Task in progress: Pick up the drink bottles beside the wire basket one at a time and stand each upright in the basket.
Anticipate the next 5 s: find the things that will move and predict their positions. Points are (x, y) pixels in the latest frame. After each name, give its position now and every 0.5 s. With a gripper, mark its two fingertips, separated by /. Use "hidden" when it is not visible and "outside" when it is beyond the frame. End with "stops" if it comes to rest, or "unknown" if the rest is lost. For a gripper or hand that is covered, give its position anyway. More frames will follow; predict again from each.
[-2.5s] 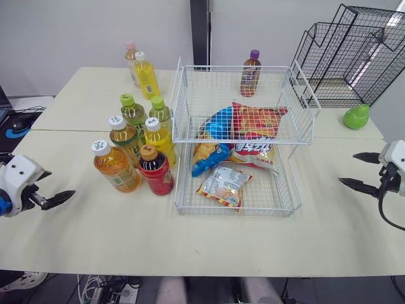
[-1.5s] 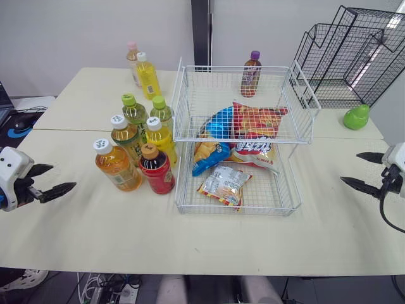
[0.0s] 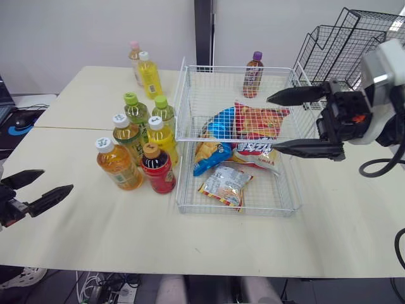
orange tea bottle with white cap: (119, 165) (122, 163) (122, 163) (122, 163) (114, 161) (97, 121) (122, 46) (194, 22) (255, 46) (283, 61) (284, 67)
left gripper: (45, 171)/(73, 186) (78, 131)/(111, 142) (96, 132)/(129, 140) (109, 135)/(126, 139) (103, 129)/(118, 135) (87, 74)/(103, 84) (75, 6)/(93, 19) outside (296, 5)/(307, 14) (302, 14)/(312, 23) (293, 15)/(307, 23)
right gripper: (266, 100)/(271, 146) (257, 114)/(263, 160) (258, 114)/(264, 159) (258, 114)/(264, 160) (257, 110)/(262, 154) (269, 105)/(268, 149) (294, 100)/(285, 142) (316, 97)/(297, 136) (333, 95)/(302, 128) (341, 98)/(304, 128) (339, 99)/(303, 129)

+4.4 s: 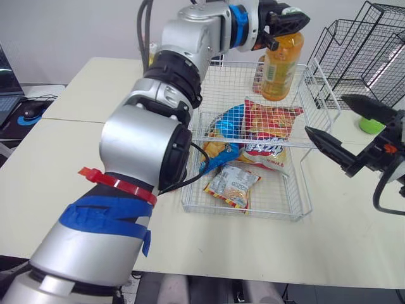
orange tea bottle with white cap: (281, 58) (286, 67) (280, 69) (277, 71) (280, 72) (281, 72) stops
jasmine tea bottle with green label and white cap: hidden (135, 138) (135, 138) (136, 138) (140, 137) (142, 136) (142, 136) (142, 136) (142, 136) (147, 105) (154, 63)
green tea bottle with green cap: hidden (144, 115) (144, 115) (145, 115) (149, 115) stops
left gripper: (300, 11)/(310, 20) (302, 19)/(314, 28) (268, 4)/(287, 11) (154, 3)/(176, 19) (87, 89)/(110, 105) (103, 123)/(128, 133) (115, 103)/(143, 111) (124, 106)/(151, 112) (129, 110)/(147, 114) outside outside
right gripper: (342, 97)/(305, 127) (339, 100)/(303, 130) (339, 94)/(303, 125) (326, 95)/(297, 130) (290, 112)/(276, 152) (266, 131)/(257, 172) (269, 134)/(260, 175) (270, 134)/(262, 176) (268, 133)/(259, 176) (282, 126)/(266, 167) (302, 117)/(279, 155)

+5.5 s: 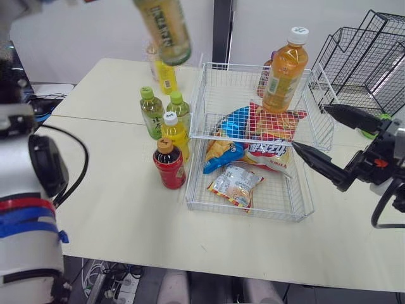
jasmine tea bottle with green label and white cap: (162, 18) (231, 42) (236, 50) (242, 59) (247, 68) (245, 67) (250, 69) (253, 69) (252, 69) stops
left gripper: outside (237, 0)/(247, 4) (241, 8)/(255, 18) (246, 15)/(263, 31) (251, 23)/(271, 44) (171, 4)/(190, 26) (100, 79)/(123, 93) (104, 93)/(127, 102) (124, 86)/(148, 92) (140, 86)/(164, 92) (143, 88)/(159, 92)
right gripper: (323, 106)/(292, 143) (327, 107)/(292, 139) (328, 107)/(293, 138) (329, 106)/(294, 137) (330, 106)/(295, 136) (304, 117)/(277, 153) (270, 138)/(254, 179) (273, 133)/(256, 173) (278, 125)/(257, 164) (269, 124)/(247, 163) (266, 125)/(244, 162)

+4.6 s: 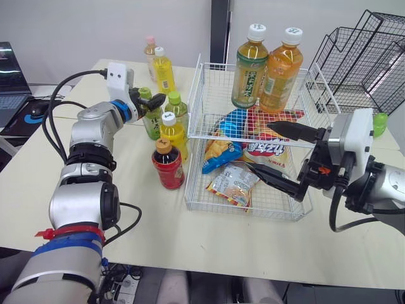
green tea bottle with green cap: (151, 114) (151, 114) (126, 67) (176, 30) (209, 29) (216, 44) (217, 60) (217, 67) (217, 68) (218, 69) (220, 71)
left gripper: (142, 88)/(166, 94) (143, 87)/(158, 91) (124, 27)/(137, 35) outside (223, 0)/(234, 0) (222, 5)/(236, 12) (221, 11)/(239, 26) (188, 43)/(207, 62) (135, 93)/(153, 114) (137, 115)/(159, 131) (153, 129)/(182, 140)
right gripper: (266, 125)/(245, 163) (266, 125)/(244, 162) (278, 125)/(256, 163) (287, 116)/(264, 156) (290, 113)/(262, 149) (293, 110)/(264, 145) (296, 107)/(267, 142) (280, 121)/(257, 159) (251, 145)/(238, 191) (242, 154)/(234, 201) (239, 159)/(233, 207)

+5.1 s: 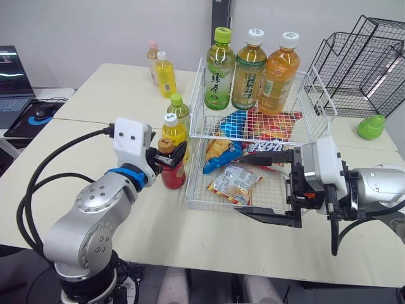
orange tea bottle with white cap: (280, 75) (280, 75) (282, 75) (288, 75) (297, 74) (284, 72) (284, 72) (284, 72) (284, 72) (288, 73) (292, 75)
jasmine tea bottle with green label and white cap: (249, 72) (250, 71) (252, 71) (257, 69) (265, 68) (251, 68) (251, 68) (251, 68) (251, 68) (256, 69) (260, 70)
green tea bottle with green cap: (220, 71) (220, 71) (222, 69) (227, 68) (234, 67) (220, 67) (220, 67) (220, 67) (221, 67) (225, 68) (230, 68)
dark drink bottle with red label: (170, 165) (167, 163) (154, 149) (144, 101) (198, 49) (277, 82) (282, 97) (281, 96) (281, 96) (286, 97) (289, 99)
yellow drink bottle with white cap: (175, 140) (175, 140) (176, 140) (179, 138) (184, 137) (175, 139) (175, 139) (175, 139) (175, 139) (178, 139) (182, 138)
left gripper: (156, 132)/(186, 141) (161, 135)/(175, 139) (149, 115)/(163, 122) (128, 62)/(144, 73) outside (300, 23)/(314, 43) (306, 49)/(318, 70) (291, 37)/(302, 66) (230, 29)/(239, 60) (156, 62)/(177, 83) (155, 103)/(180, 116)
right gripper: (238, 160)/(233, 208) (240, 157)/(235, 204) (242, 149)/(235, 196) (257, 138)/(247, 181) (313, 123)/(297, 163) (342, 127)/(318, 170) (346, 125)/(320, 166) (345, 122)/(318, 164) (325, 121)/(300, 165) (278, 139)/(263, 185) (264, 144)/(250, 186)

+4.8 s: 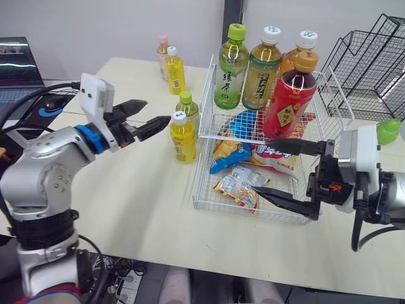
orange tea bottle with white cap: (293, 75) (290, 75) (290, 75) (291, 75) (295, 75) (291, 74) (287, 74) (287, 73) (285, 73) (289, 75) (289, 75)
jasmine tea bottle with green label and white cap: (261, 70) (259, 70) (259, 70) (260, 70) (263, 70) (259, 69) (256, 69) (255, 68) (252, 68) (258, 70) (258, 70)
green tea bottle with green cap: (231, 68) (229, 68) (229, 68) (229, 68) (231, 67) (228, 67) (224, 67) (223, 67) (221, 68) (227, 69) (227, 69)
yellow drink bottle with white cap: (183, 138) (181, 138) (180, 138) (170, 114) (150, 32) (195, 59) (241, 85) (251, 91) (249, 91) (254, 92) (254, 92)
left gripper: (147, 102)/(171, 117) (166, 105)/(193, 115) (176, 109)/(191, 114) (171, 108)/(186, 113) outside outside (265, 43)/(275, 59) (265, 42)/(279, 66) (205, 0)/(220, 25) (141, 60)/(164, 75) (166, 83)/(190, 93)
right gripper: (265, 144)/(251, 187) (264, 144)/(249, 185) (264, 144)/(248, 185) (269, 140)/(253, 183) (288, 131)/(271, 176) (300, 126)/(279, 169) (312, 121)/(288, 162) (315, 118)/(290, 160) (315, 117)/(289, 159) (273, 144)/(252, 187) (272, 140)/(249, 182)

